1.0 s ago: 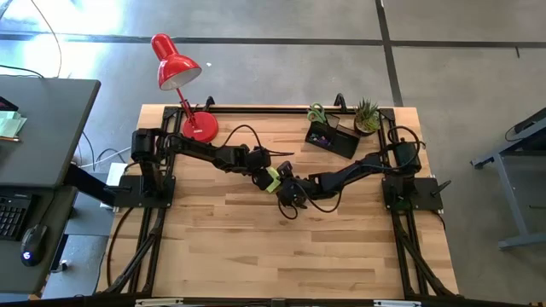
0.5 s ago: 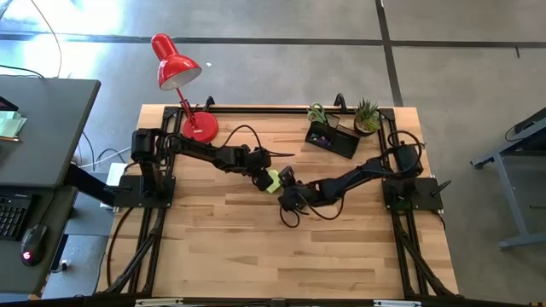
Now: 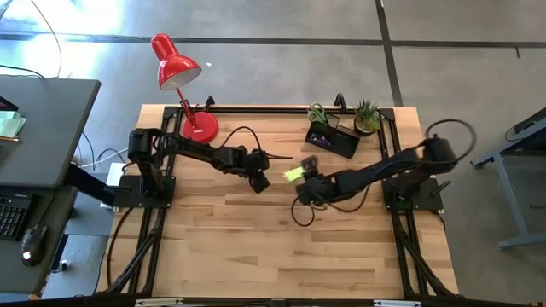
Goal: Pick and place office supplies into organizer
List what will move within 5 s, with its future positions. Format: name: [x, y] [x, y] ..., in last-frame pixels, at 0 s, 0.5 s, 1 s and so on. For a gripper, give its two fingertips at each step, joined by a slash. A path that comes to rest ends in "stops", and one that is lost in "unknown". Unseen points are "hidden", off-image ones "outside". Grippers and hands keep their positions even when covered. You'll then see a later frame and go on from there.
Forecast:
green sticky note pad: [294, 174] [338, 146] hidden hidden hidden hidden hidden hidden [343, 142] stops
robot's left gripper: [256, 168]/[260, 175] [255, 168]/[260, 175] [257, 172]/[262, 179] [258, 172]/[263, 180] [258, 173]/[263, 180] [258, 173]/[263, 180] [258, 173]/[263, 180] [271, 175]/[275, 184] [278, 181]/[278, 191] [248, 181]/[248, 182] [221, 181]/[220, 181]
robot's right gripper: [301, 175]/[301, 175] [344, 149]/[344, 148] [351, 139]/[351, 138] [347, 149]/[347, 147] [346, 149]/[347, 144] [346, 145]/[348, 139] [348, 150]/[350, 144] [332, 149]/[335, 143] [329, 161]/[331, 154] [347, 168]/[348, 161] [346, 176]/[346, 169]

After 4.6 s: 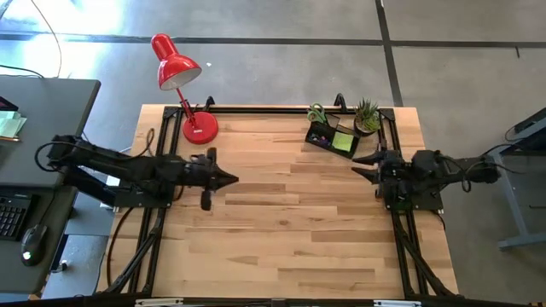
robot's left gripper: [241, 180]/[241, 180] [218, 181]/[218, 181] [214, 187]/[214, 187] [213, 184]/[213, 184] [214, 180]/[214, 180] stops
robot's right gripper: [351, 168]/[351, 161] [344, 178]/[344, 171] stops

